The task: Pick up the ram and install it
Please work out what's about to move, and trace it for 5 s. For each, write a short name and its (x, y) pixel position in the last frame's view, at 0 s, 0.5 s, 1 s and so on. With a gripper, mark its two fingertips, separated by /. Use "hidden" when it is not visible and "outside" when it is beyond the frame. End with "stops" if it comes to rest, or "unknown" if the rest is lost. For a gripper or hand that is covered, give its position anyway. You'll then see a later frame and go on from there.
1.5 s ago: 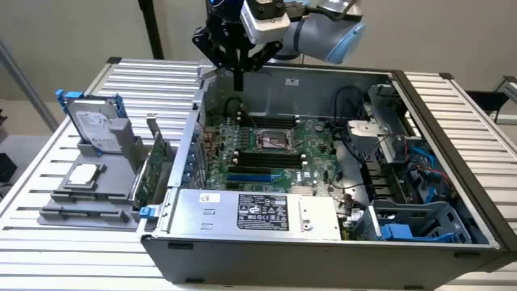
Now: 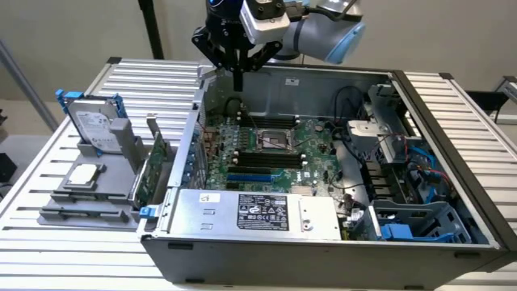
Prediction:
gripper: (239, 88)/(239, 88) (233, 93)/(233, 93) (219, 96)/(219, 96) (204, 99)/(204, 99) (189, 102)/(189, 102) (174, 104)/(173, 104) (158, 106)/(157, 106) (142, 108)/(141, 108) (126, 111)/(125, 111) (110, 114)/(109, 114) (94, 117)/(93, 117)

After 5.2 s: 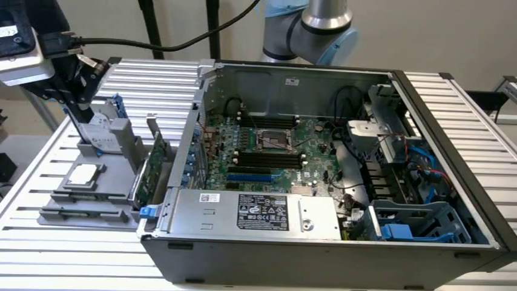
gripper: (87, 118)/(87, 118) (74, 122)/(74, 122) (66, 126)/(66, 126) (58, 130)/(58, 130) (52, 133)/(51, 133) (47, 135)/(46, 135) stops

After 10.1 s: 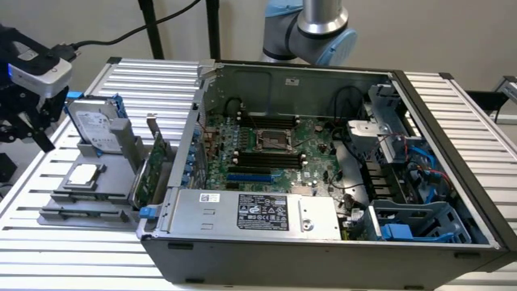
gripper: (49, 147)/(49, 147) (50, 149)/(50, 149) (51, 151)/(51, 151) (52, 153)/(52, 153) (52, 154)/(52, 154) (52, 155)/(51, 156) (50, 158)/(50, 158) (52, 160)/(51, 160) (53, 160)/(53, 161) (55, 160)/(52, 163) (59, 156)/(49, 168)

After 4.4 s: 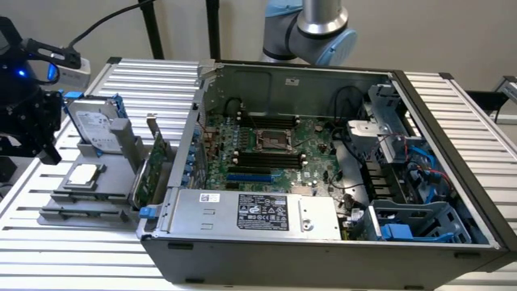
gripper: (54, 160)/(53, 162) (58, 157)/(50, 167) (61, 160)/(51, 173) (62, 165)/(52, 178) (63, 171)/(54, 184) (65, 176)/(56, 190) (66, 181)/(58, 195) (69, 186)/(61, 199) (73, 189)/(65, 203) (76, 193)/(69, 206) (78, 196)/(71, 209)

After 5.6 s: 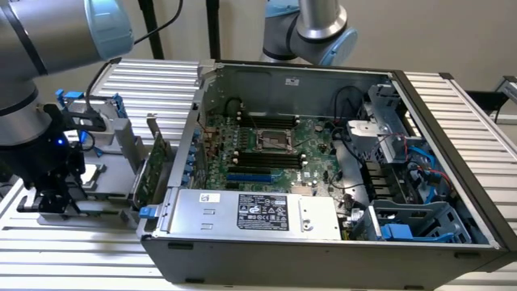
gripper: (80, 200)/(74, 213) (82, 203)/(76, 216) (84, 205)/(78, 219) (86, 207)/(80, 221) (87, 207)/(80, 221) (87, 207)/(80, 220) (89, 207)/(82, 220) (89, 208)/(82, 221) (88, 212)/(85, 217) stops

